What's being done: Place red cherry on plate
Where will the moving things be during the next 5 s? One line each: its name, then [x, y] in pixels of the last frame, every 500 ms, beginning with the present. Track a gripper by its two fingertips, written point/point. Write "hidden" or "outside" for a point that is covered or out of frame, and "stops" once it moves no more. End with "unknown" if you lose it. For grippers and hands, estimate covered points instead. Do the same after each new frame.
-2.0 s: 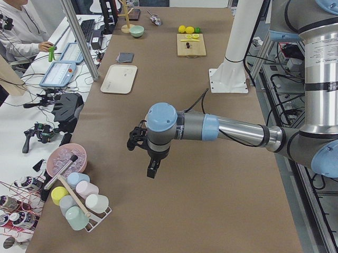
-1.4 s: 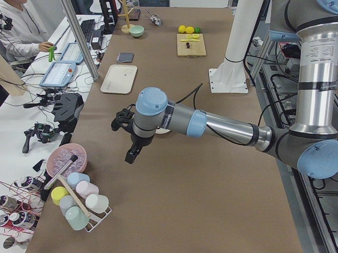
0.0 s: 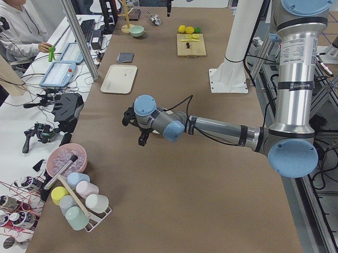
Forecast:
round cream plate: [160, 120] [160, 120] [160, 120] [160, 114] [160, 101] [162, 89] [168, 80] stops
robot's left gripper: [145, 143]/[151, 129] [153, 142]/[157, 129] [156, 137]/[158, 130] [158, 132]/[158, 131] [156, 115]/[156, 115] [162, 93]/[162, 92] [169, 86]/[169, 86] [169, 87]/[169, 84] [166, 84]/[168, 75] [148, 100]/[154, 90] [138, 123]/[148, 112]
robot's right gripper: [169, 19]/[169, 14] [169, 22]/[169, 18] [169, 22]/[169, 18] [169, 22]/[169, 18] [169, 22]/[169, 18] [170, 22]/[170, 17] [170, 22]/[170, 17] [170, 23]/[170, 19] [174, 29]/[175, 25] [181, 38]/[180, 33] [184, 43]/[183, 37]

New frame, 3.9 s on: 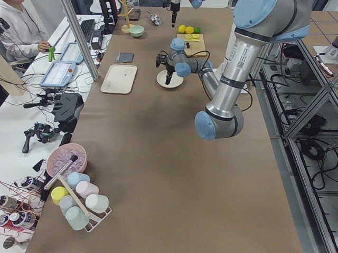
dark red cherries: [188, 45] [188, 45] [188, 45] [188, 45] [188, 45] [189, 45] [189, 46] [189, 46] [187, 49] [184, 52] [180, 61]
robot's left gripper: [167, 84]/[169, 75] [150, 96]/[156, 86] [138, 122]/[148, 111] [138, 125]/[149, 114] stops
robot's right gripper: [173, 28]/[174, 23] [180, 37]/[180, 32] [184, 42]/[183, 37] [185, 47]/[183, 41] [188, 48]/[186, 43] [189, 48]/[187, 43] [190, 48]/[188, 43] [189, 48]/[188, 45] [189, 48]/[188, 45] [186, 52]/[185, 49] [180, 64]/[181, 61]

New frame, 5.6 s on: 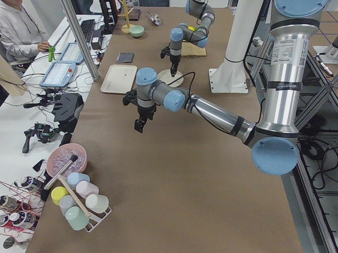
robot's left gripper: [141, 132]/[150, 120] [141, 152]/[149, 138] [142, 180]/[150, 163] [148, 187]/[156, 169] stops
robot's right gripper: [173, 77]/[175, 72] [170, 73]/[173, 66] [162, 57]/[165, 51] [157, 27]/[157, 22] [167, 4]/outside outside outside [180, 0]/outside stops

